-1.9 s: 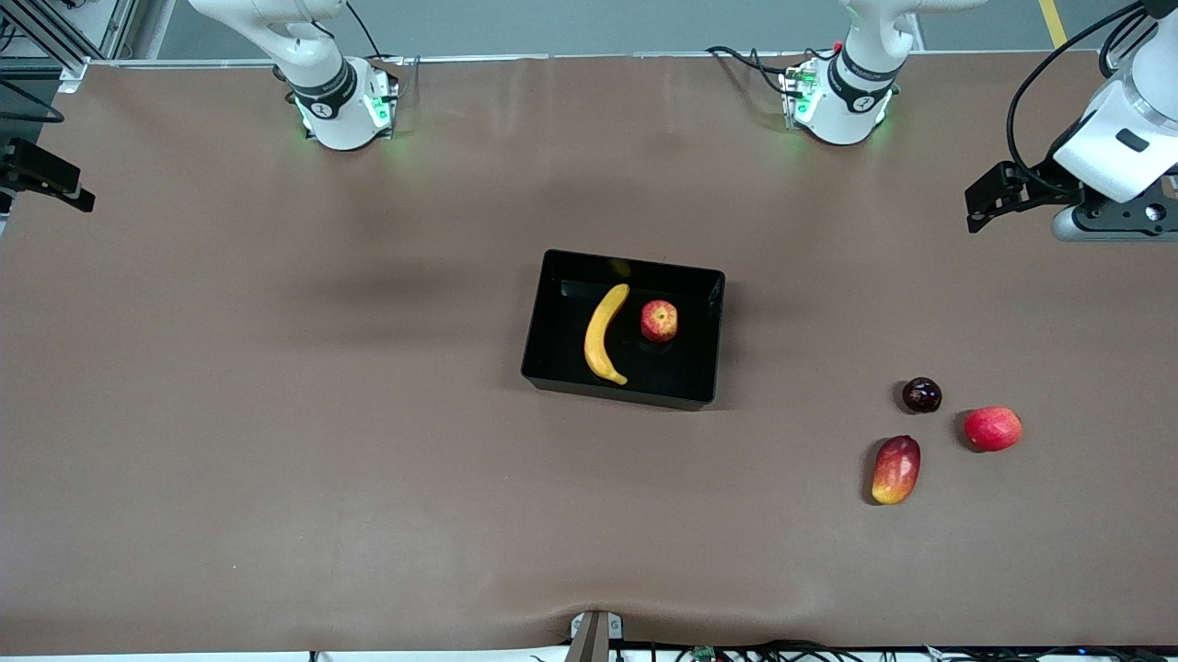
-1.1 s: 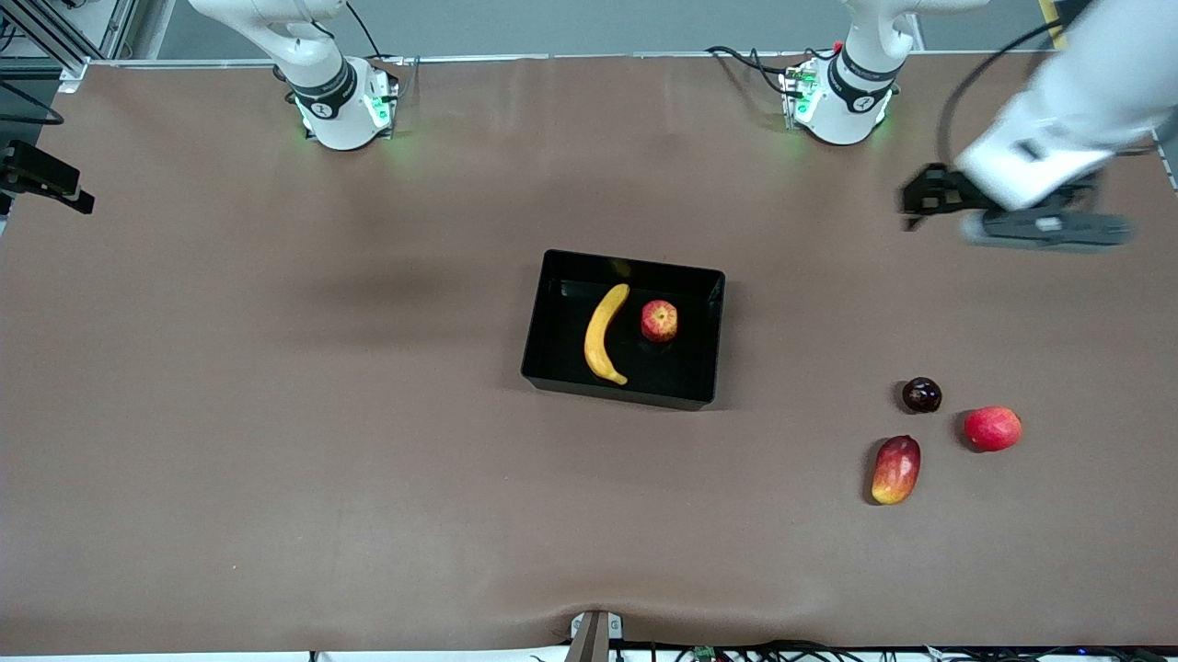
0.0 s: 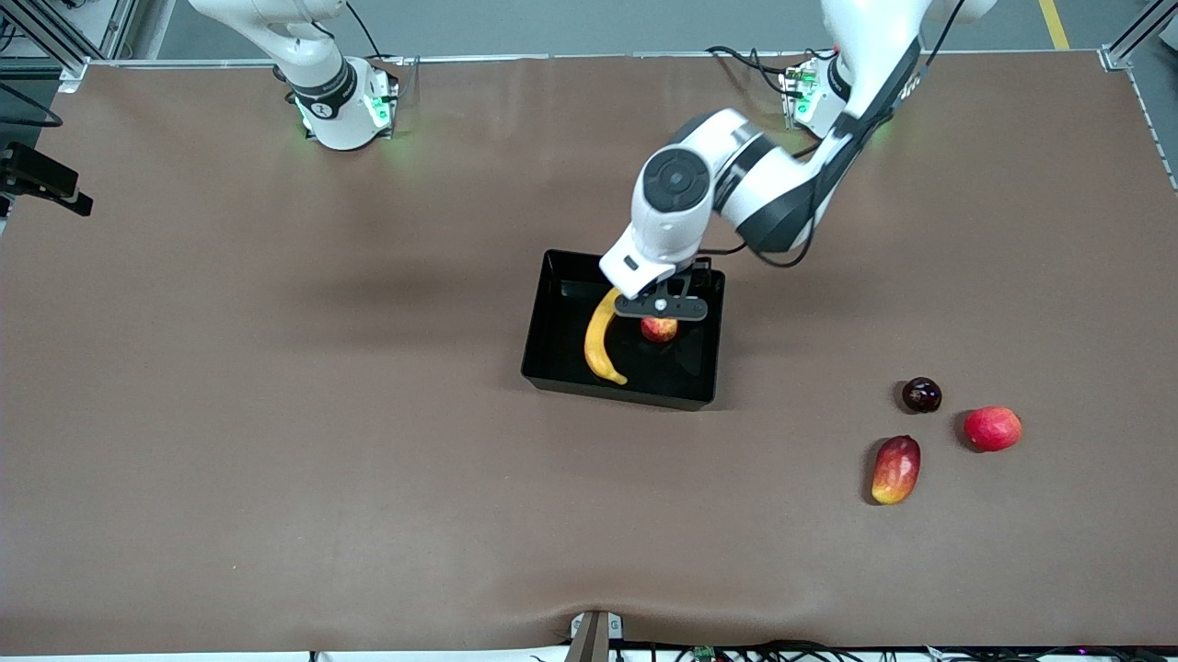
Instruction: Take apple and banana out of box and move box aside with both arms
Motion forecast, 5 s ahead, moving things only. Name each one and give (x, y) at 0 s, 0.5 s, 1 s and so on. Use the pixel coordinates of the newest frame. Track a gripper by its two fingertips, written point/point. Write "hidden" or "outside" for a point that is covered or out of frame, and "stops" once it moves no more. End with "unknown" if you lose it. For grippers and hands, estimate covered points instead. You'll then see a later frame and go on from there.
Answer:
red-yellow apple: (659, 320) (659, 320) (659, 320) (660, 325) (690, 353) (836, 386) (895, 416) (932, 453) (970, 491) (959, 492) (954, 493)
robot's left gripper: (629, 283)/(683, 286) (633, 306)/(682, 305) (639, 314)/(680, 313) (640, 325)/(673, 324) (672, 341)/(712, 337) (820, 377)/(863, 377) (880, 406)/(922, 409) (937, 444)/(979, 455) (954, 476)/(995, 489) (940, 477)/(979, 489) (938, 479)/(996, 495)
robot's right gripper: (11, 210)/(89, 209) (9, 215)/(87, 214) (9, 216)/(86, 215) (12, 223)/(89, 223) (21, 236)/(96, 236) (33, 267)/(106, 267) (31, 269)/(104, 269) (33, 291)/(105, 292) (50, 314)/(120, 315) (73, 324)/(140, 324) (74, 324)/(141, 324)

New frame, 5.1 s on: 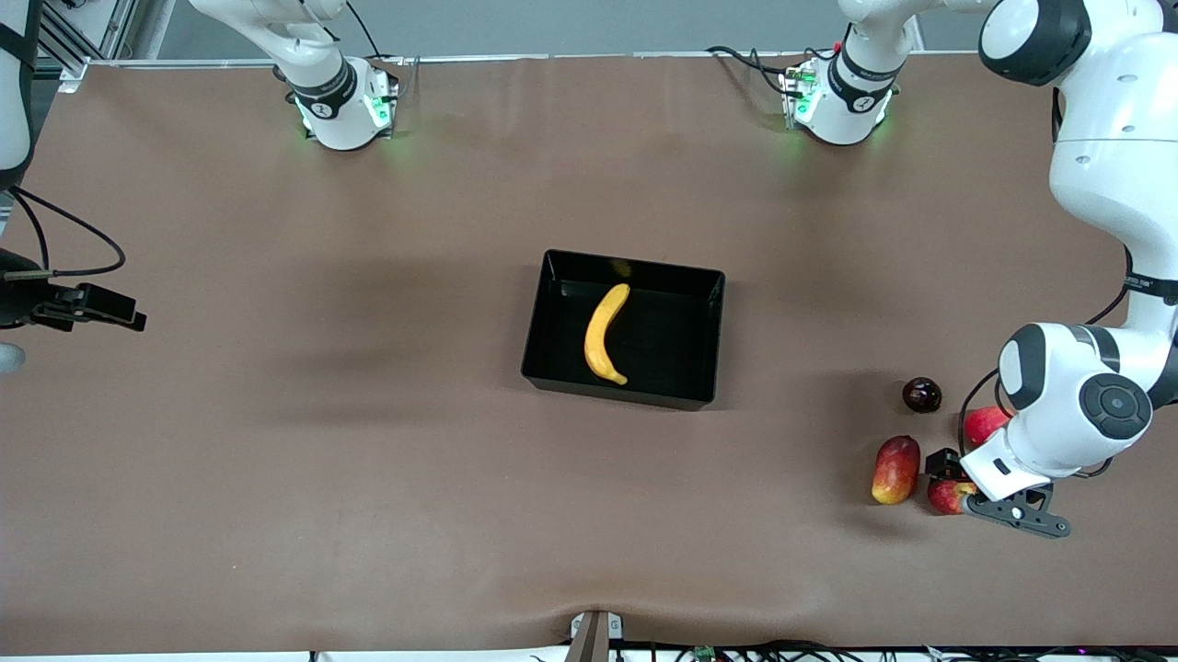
yellow banana: (604, 335) (604, 335) (604, 335) (604, 335) (604, 335) (604, 335) (603, 335) (603, 338) (633, 355) (716, 385) (794, 412)
robot's left gripper: (936, 481)/(993, 497) (881, 448)/(939, 466) (760, 393)/(817, 405) (624, 337)/(677, 344) (580, 325)/(628, 333) (566, 327)/(612, 334) (577, 332)/(604, 336) (581, 337)/(599, 340) (595, 354)/(615, 356) (683, 387)/(704, 391) (780, 399)/(799, 408)
robot's right gripper: (75, 324)/(141, 324) (76, 325)/(143, 324) (76, 325)/(143, 324) (80, 325)/(147, 325) (86, 325)/(152, 326) (117, 326)/(182, 330) (168, 325)/(229, 332) (234, 315)/(294, 323) (308, 302)/(363, 316) (399, 296)/(449, 310) (483, 294)/(531, 307)

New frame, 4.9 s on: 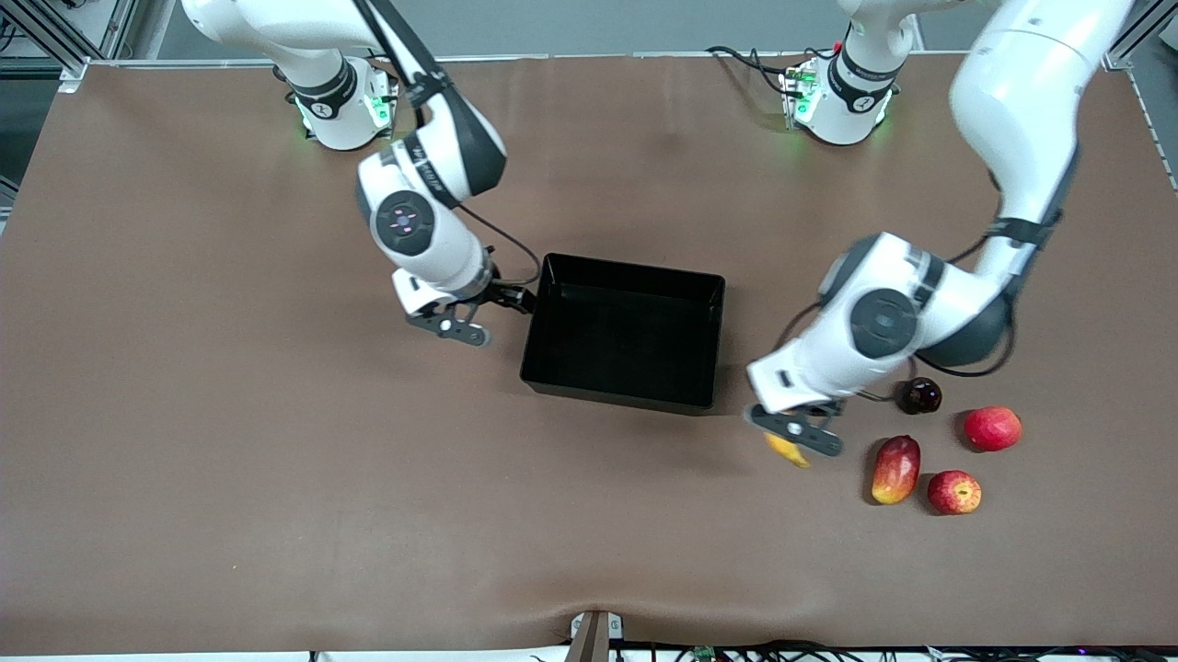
yellow banana: (788, 412) (826, 415) (845, 423) stops
black plastic box: (622, 333) (622, 333) (622, 333) (611, 346) (519, 349) (393, 349) (295, 349) (263, 348) (260, 344) (251, 349) (252, 351)
robot's left gripper: (767, 398)/(787, 406) (807, 404)/(826, 413) (824, 413)/(842, 422) (819, 410)/(849, 425) (810, 412)/(862, 431) (835, 386)/(896, 398) (891, 357)/(964, 362) (920, 350)/(998, 350) (965, 288)/(1047, 285) (967, 234)/(1049, 233) (962, 230)/(1042, 229)
robot's right gripper: (476, 293)/(523, 307) (513, 298)/(559, 309) (534, 309)/(549, 313) (525, 315)/(527, 316) (426, 321)/(430, 322) (295, 331)/(297, 331) (194, 332)/(196, 332) (180, 335)/(182, 335) (177, 331)/(180, 331) (170, 325)/(180, 326) (140, 342)/(177, 340)

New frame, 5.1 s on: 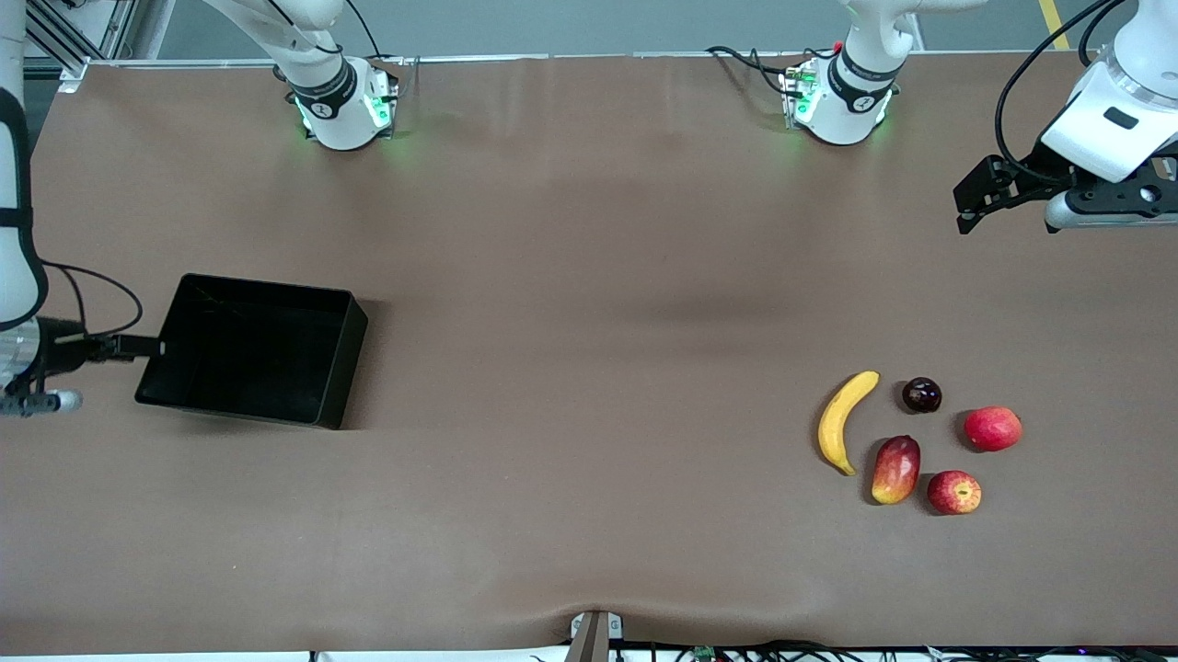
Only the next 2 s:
robot's right gripper: (134, 354)/(175, 350) (92, 424)/(155, 406) (90, 382)/(162, 361) (43, 246)/(122, 228) (67, 204)/(142, 196)

